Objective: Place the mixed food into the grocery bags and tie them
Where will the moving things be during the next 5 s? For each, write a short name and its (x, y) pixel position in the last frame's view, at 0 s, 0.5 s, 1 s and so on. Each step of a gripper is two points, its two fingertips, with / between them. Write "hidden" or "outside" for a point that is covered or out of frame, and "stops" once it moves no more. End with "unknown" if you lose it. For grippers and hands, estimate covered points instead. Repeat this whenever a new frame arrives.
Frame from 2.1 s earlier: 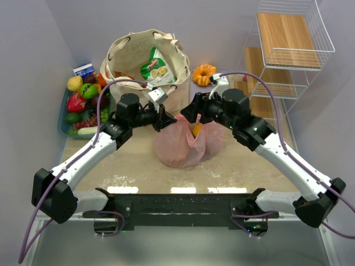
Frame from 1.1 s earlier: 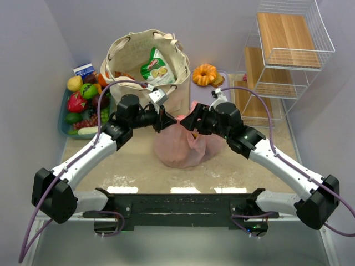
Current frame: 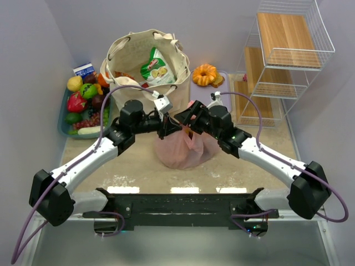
pink plastic bag of food: (186, 141) (185, 143) (187, 143) (190, 143) (193, 144) (192, 148) (191, 155) stops
robot's left gripper: (182, 127)/(182, 127) (187, 134)/(187, 134) (177, 124)/(186, 139) (182, 143)/(189, 152) (188, 148)/(194, 158) (181, 125)/(187, 135) (188, 132)/(192, 140) (188, 127)/(191, 137) (192, 131)/(192, 132) stops
robot's right gripper: (175, 116)/(185, 122) (179, 119)/(182, 121) (189, 122)/(190, 122) (195, 123)/(195, 123) (197, 121)/(197, 121) (191, 125)/(191, 125) (190, 127)/(190, 127) (189, 127)/(189, 127) (189, 129)/(189, 129) (191, 127)/(195, 125) (203, 134)/(215, 128)

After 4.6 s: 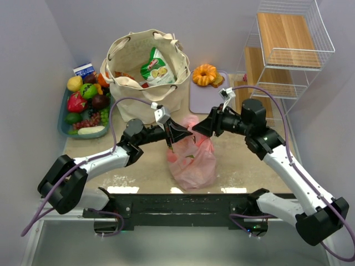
pink plastic bag of food: (191, 157) (192, 157) (192, 157) (192, 157) (192, 157) (192, 157) (192, 156) (191, 150) (191, 145) (190, 143) (188, 148)
robot's left gripper: (192, 132)/(192, 132) (192, 132)/(192, 132) (192, 133)/(192, 133) (192, 133)/(192, 133) (192, 133)/(192, 133) (192, 133)/(192, 133) (192, 133)/(192, 133) (190, 133)/(190, 133) (174, 127)/(174, 127) (154, 132)/(154, 132) (147, 139)/(147, 139)
robot's right gripper: (193, 127)/(198, 125) (210, 134)/(221, 128) (223, 140)/(230, 137) (219, 151)/(227, 147) (215, 151)/(222, 147) (212, 151)/(218, 147) (205, 151)/(210, 147) (209, 146)/(209, 146) (219, 127)/(219, 127) (229, 125)/(229, 125) (230, 131)/(230, 131)

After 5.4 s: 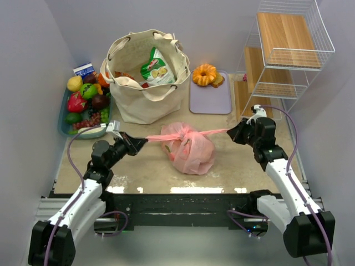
pink plastic bag of food: (188, 148) (190, 149) (190, 150) (195, 142) (195, 106) (162, 47) (142, 69) (141, 71) (141, 77) (144, 80) (145, 80)
robot's left gripper: (145, 138)/(145, 138) (122, 117)/(138, 117) (111, 79)/(130, 80) (105, 81)/(125, 79) (118, 81)/(118, 81) (120, 83)/(120, 83) (113, 84)/(113, 84) (115, 81)/(115, 81) (111, 79)/(120, 80) (95, 77)/(115, 78) (101, 77)/(122, 80)
robot's right gripper: (230, 131)/(230, 131) (220, 123)/(236, 120) (187, 141)/(201, 130) (195, 142)/(198, 140) (203, 95)/(204, 95) (159, 25)/(159, 25) (153, 71)/(153, 71) (146, 73)/(146, 73) (145, 81)/(153, 70) (165, 58)/(185, 44) (219, 92)/(241, 90)

